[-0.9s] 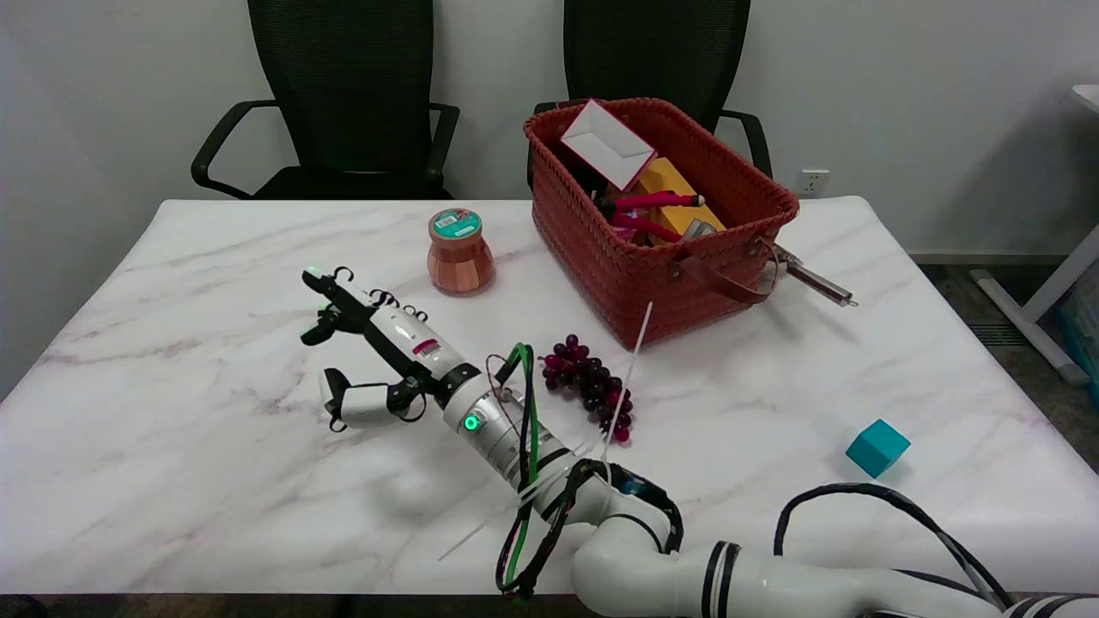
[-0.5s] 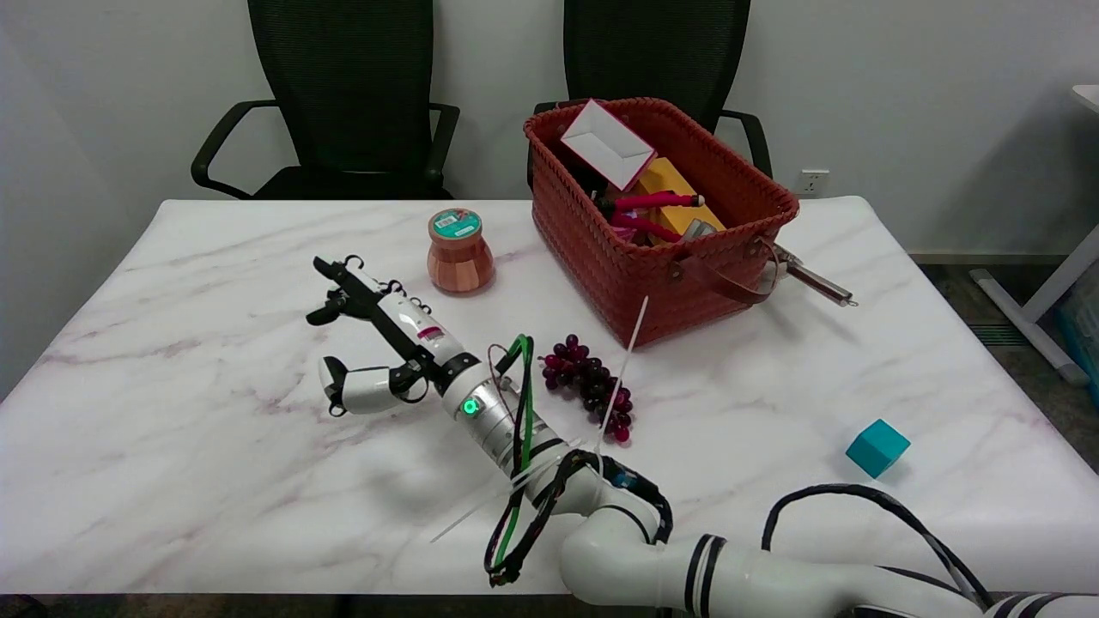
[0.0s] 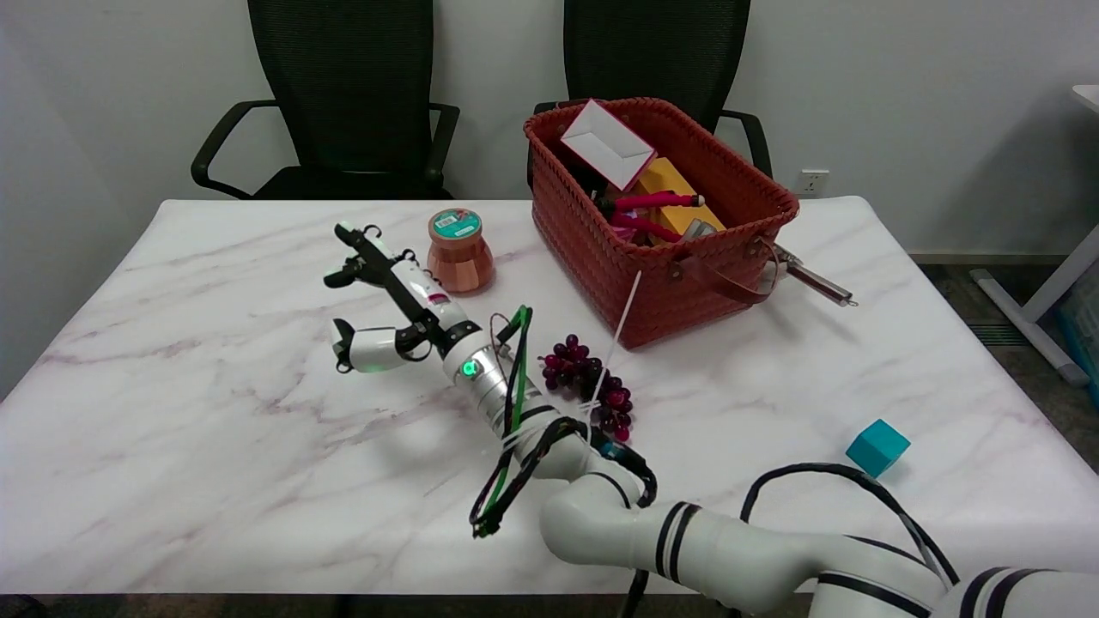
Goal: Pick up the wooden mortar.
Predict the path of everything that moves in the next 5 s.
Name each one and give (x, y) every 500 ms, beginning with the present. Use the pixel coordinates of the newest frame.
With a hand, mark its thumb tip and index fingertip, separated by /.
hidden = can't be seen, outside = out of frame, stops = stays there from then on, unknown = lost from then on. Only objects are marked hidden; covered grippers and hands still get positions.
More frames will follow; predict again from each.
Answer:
brown wooden mortar with teal-labelled top: (459, 252) (459, 252) (459, 252) (459, 252) (459, 252) (459, 252) (459, 252) (459, 252) (459, 252) (449, 261) (439, 269)
white and black robot hand: (335, 331)/(326, 282) (335, 285)/(362, 224) (337, 228)/(397, 173) (340, 211)/(421, 160) (370, 205)/(454, 145) (391, 207)/(473, 149) (400, 216)/(479, 163) (402, 229)/(479, 179) (404, 242)/(479, 196) (398, 250)/(468, 204) (392, 258)/(457, 213)

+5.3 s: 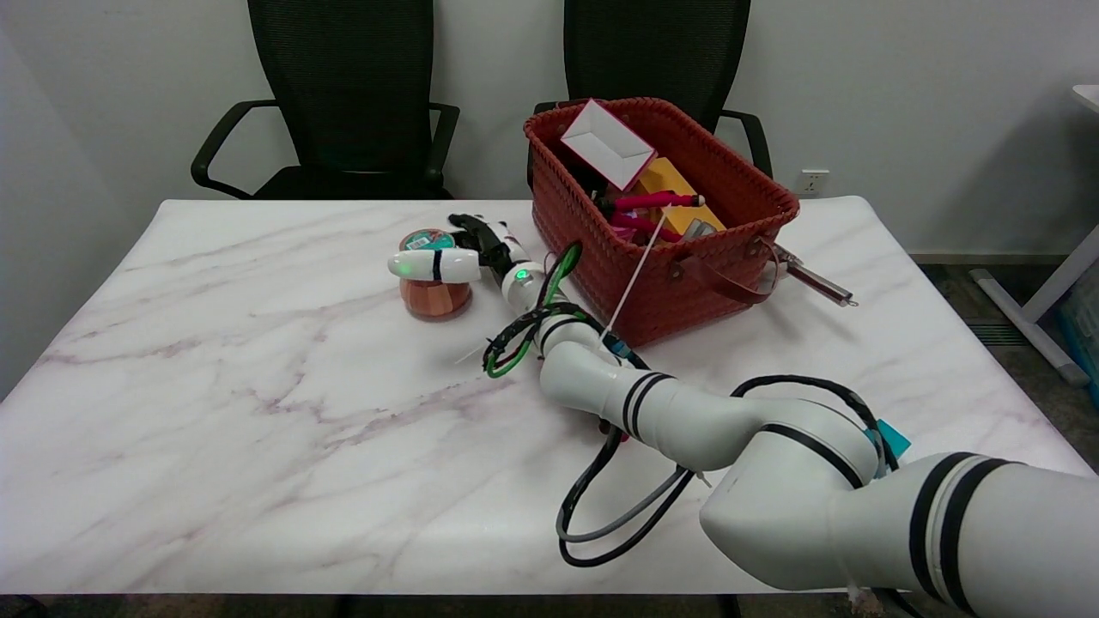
brown wooden mortar with teal-labelled top: (433, 275) (433, 275) (433, 275) (428, 282) (420, 295) (419, 299) (419, 300) (419, 307) (418, 305) (414, 286) (416, 249)
white and black robot hand: (388, 263)/(450, 218) (379, 278)/(456, 220) (372, 280)/(447, 225) (372, 277)/(440, 231) (371, 290)/(436, 237) (367, 300)/(433, 242) (363, 300)/(423, 248) (361, 292)/(400, 260) (363, 283)/(399, 260) (359, 258)/(389, 241) (362, 213)/(388, 192)

